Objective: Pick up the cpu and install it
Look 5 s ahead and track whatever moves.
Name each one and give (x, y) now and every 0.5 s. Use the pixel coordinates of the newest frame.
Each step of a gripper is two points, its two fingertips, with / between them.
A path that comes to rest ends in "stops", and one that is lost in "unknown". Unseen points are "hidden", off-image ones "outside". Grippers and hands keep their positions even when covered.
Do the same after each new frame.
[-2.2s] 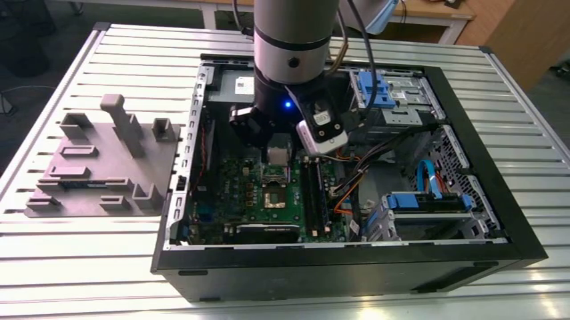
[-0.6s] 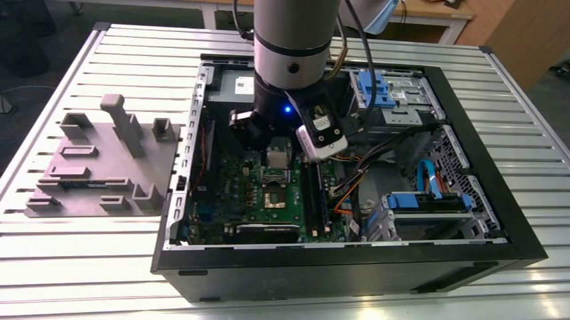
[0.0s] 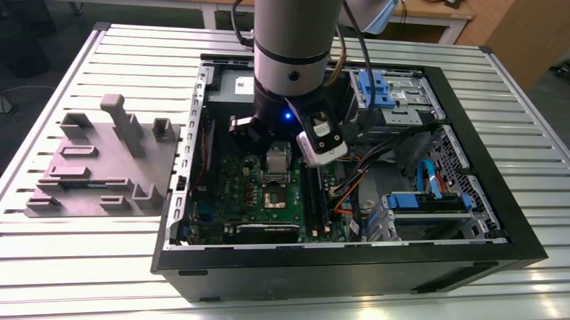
square silver CPU chip: (277, 164) (277, 167) (277, 170) (277, 171) (277, 172) (277, 172) (276, 174) (276, 177) stops
gripper: (292, 167)/(269, 167) (292, 170)/(269, 171) (292, 173)/(269, 174) (292, 174)/(269, 175) (292, 174)/(269, 175) (292, 174)/(269, 175) (292, 176)/(269, 176) (291, 180)/(269, 180) stops

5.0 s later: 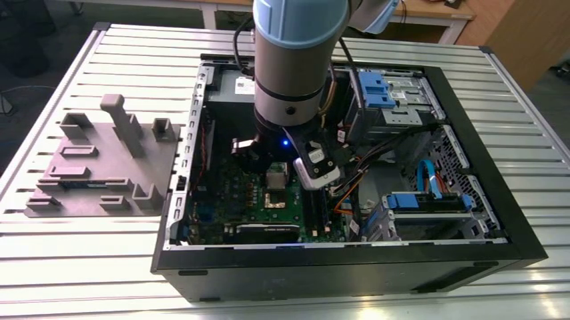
square silver CPU chip: (276, 180) (276, 181) (276, 182) (276, 184) (276, 187) (276, 190) (275, 192) stops
gripper: (291, 184)/(269, 184) (291, 184)/(269, 184) (291, 185)/(269, 185) (291, 187)/(269, 187) (291, 191)/(269, 191) (290, 193)/(269, 193) (290, 197)/(269, 197) stops

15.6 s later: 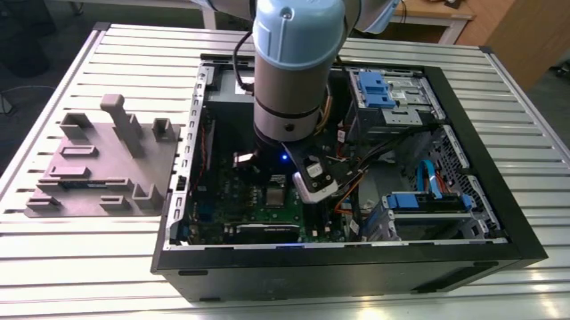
gripper: (290, 195)/(268, 195) (285, 194)/(274, 194) (280, 194)/(279, 194) (279, 194)/(279, 194) (279, 194)/(279, 194) (279, 194)/(279, 194) (280, 191)/(280, 191) (280, 184)/(280, 184) (281, 176)/(281, 176) stops

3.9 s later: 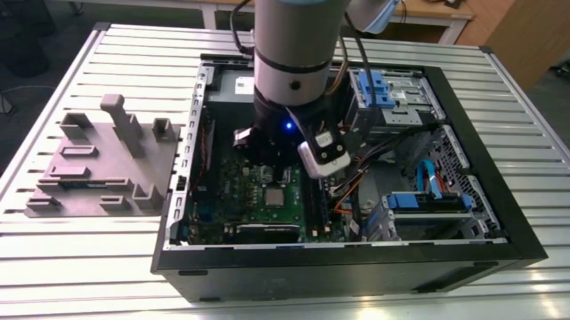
gripper: (281, 178)/(281, 178) (281, 171)/(281, 171) (281, 172)/(281, 172) (281, 173)/(281, 173) (281, 174)/(281, 174) (281, 175)/(281, 175) (281, 176)/(281, 176) (284, 176)/(284, 176) (294, 174)/(294, 174) (300, 171)/(299, 171) (299, 173)/(299, 173)

